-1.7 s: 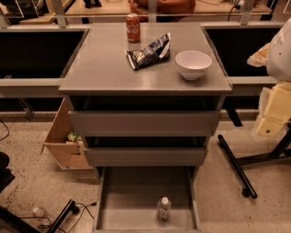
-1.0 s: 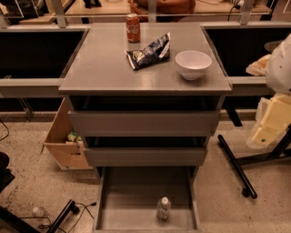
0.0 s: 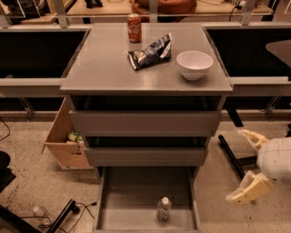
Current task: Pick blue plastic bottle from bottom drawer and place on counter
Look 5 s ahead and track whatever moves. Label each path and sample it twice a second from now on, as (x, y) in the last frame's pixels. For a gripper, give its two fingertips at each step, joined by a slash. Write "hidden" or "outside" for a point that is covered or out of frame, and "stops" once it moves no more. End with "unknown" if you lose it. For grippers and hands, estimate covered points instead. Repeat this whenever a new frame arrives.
robot gripper: (238, 132)/(227, 199) (229, 142)/(214, 203) (218, 151)/(200, 206) (209, 155)/(188, 205) (205, 149)/(183, 196) (196, 158)/(176, 203) (190, 163)/(172, 206) (186, 168)/(168, 210) (181, 173)/(165, 214) (176, 179)/(162, 218) (173, 185)/(160, 223)

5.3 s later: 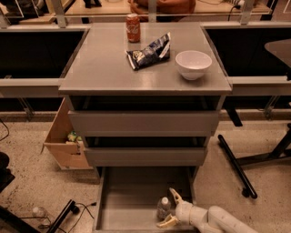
clear plastic bottle with white cap: (164, 209) (162, 210) (161, 209) (163, 209) (169, 208) (167, 211) (162, 213) (167, 196) (174, 177) (173, 155) (165, 120)
robot gripper: (170, 188)/(157, 225) (161, 193)/(152, 217) (157, 196)/(152, 211) (158, 197)/(154, 209) (162, 195)/(160, 208) (159, 196)/(157, 211) (152, 195)/(149, 213) (158, 175)/(152, 193) (166, 154)/(158, 172) (165, 133)/(155, 151) (157, 98)/(148, 112)

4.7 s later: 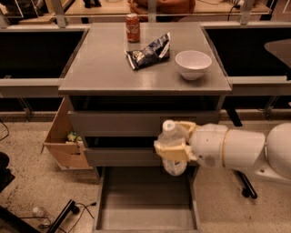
clear plastic bottle with white cap: (172, 148) (161, 105) (150, 62) (140, 34) (129, 33) (119, 33) (106, 35) (96, 40) (94, 44) (93, 46) (92, 47)
robot gripper: (165, 126)/(155, 143) (153, 84)/(145, 97) (141, 42)/(134, 50) (129, 14)/(124, 19) (119, 15)/(114, 20) (109, 16)/(103, 21) (96, 19)/(90, 24) (85, 24)/(79, 29) (83, 27)/(77, 32) (81, 29)/(76, 35) (81, 30)/(74, 36)

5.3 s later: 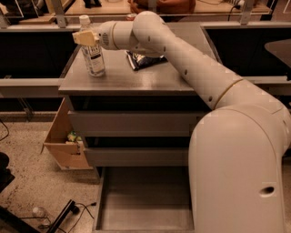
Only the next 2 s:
robot gripper: (81, 30)/(73, 36) (86, 27)/(67, 42) (89, 25)/(67, 40) (98, 22)/(79, 38) (112, 24)/(96, 41)

